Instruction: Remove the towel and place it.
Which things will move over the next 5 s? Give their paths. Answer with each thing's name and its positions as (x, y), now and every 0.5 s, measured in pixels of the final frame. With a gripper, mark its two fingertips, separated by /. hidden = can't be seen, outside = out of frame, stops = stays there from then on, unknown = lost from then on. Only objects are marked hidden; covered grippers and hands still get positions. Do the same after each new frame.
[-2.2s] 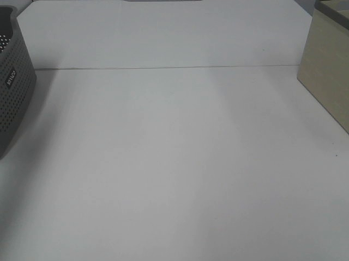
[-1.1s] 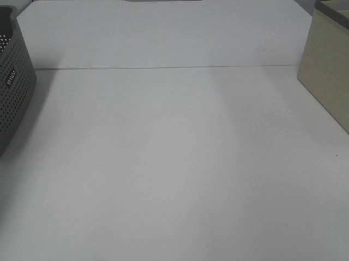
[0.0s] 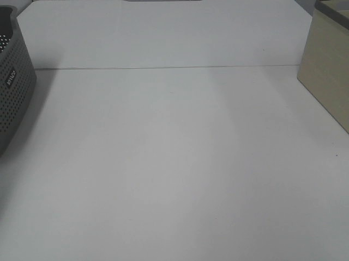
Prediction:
blue towel: hidden hidden hidden hidden hidden hidden (25, 35) (48, 35) (61, 40) (59, 39) (57, 40)
right gripper: outside outside outside outside outside (307, 157)/(327, 114) (236, 91)/(247, 56) (176, 49)/(179, 24) (100, 35)/(105, 17) (95, 54)/(101, 31) (82, 80)/(91, 55)

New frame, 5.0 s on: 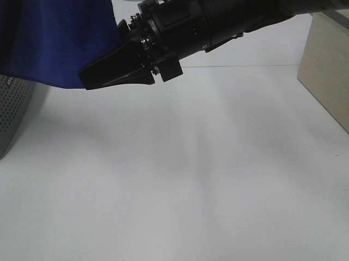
blue towel: (57, 40) (57, 41) (75, 41) (122, 41) (168, 42) (174, 49) (158, 55) (158, 51) (161, 42) (160, 35) (157, 36)
right gripper: (82, 80)/(91, 55) (77, 63)/(82, 52) (74, 54)/(76, 50) outside outside outside outside outside outside outside outside

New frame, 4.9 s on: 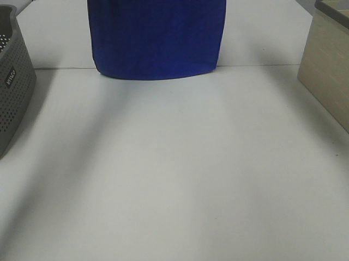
blue towel: (156, 36) (164, 40) (164, 40) (164, 40) (166, 39) (155, 49) (152, 58) (157, 64) (159, 82) (157, 122) (156, 161)
right gripper: outside outside outside outside outside outside outside outside (293, 45)/(297, 51) (302, 111)/(306, 117) (311, 178)/(316, 184)

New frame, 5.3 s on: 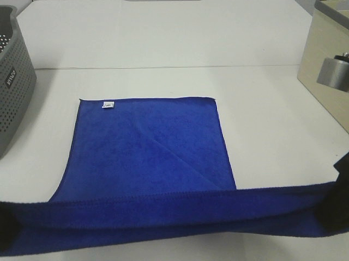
blue towel: (155, 182) (158, 190) (153, 191) stops
left gripper: (15, 235)/(20, 227) outside outside outside outside outside outside outside outside (34, 175)/(72, 185) (40, 151)/(75, 154)
right gripper: (316, 213)/(321, 220) outside outside outside outside outside outside outside (269, 228)/(305, 231) (267, 125)/(302, 137) (256, 110)/(286, 120)

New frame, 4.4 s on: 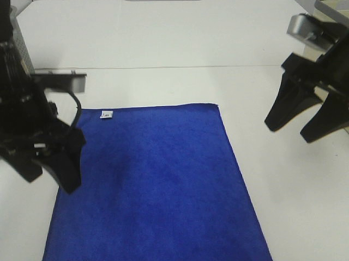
left gripper: (33, 180)/(72, 191) (39, 156)/(74, 160) (45, 131)/(77, 129) (50, 115)/(79, 108) (53, 116)/(81, 109) (56, 117)/(84, 111) (64, 117)/(91, 112) (89, 115)/(115, 112) (95, 115)/(121, 113) (100, 117)/(116, 115) (106, 119)/(110, 118)
right gripper: (269, 128)/(305, 140) (258, 113)/(289, 124) (246, 97)/(273, 108) (236, 89)/(260, 99) (227, 96)/(250, 105) (217, 103)/(240, 110) (210, 106)/(232, 112) (202, 107)/(223, 110) (194, 110)/(214, 109) (194, 111)/(208, 110) (202, 111)/(206, 112)

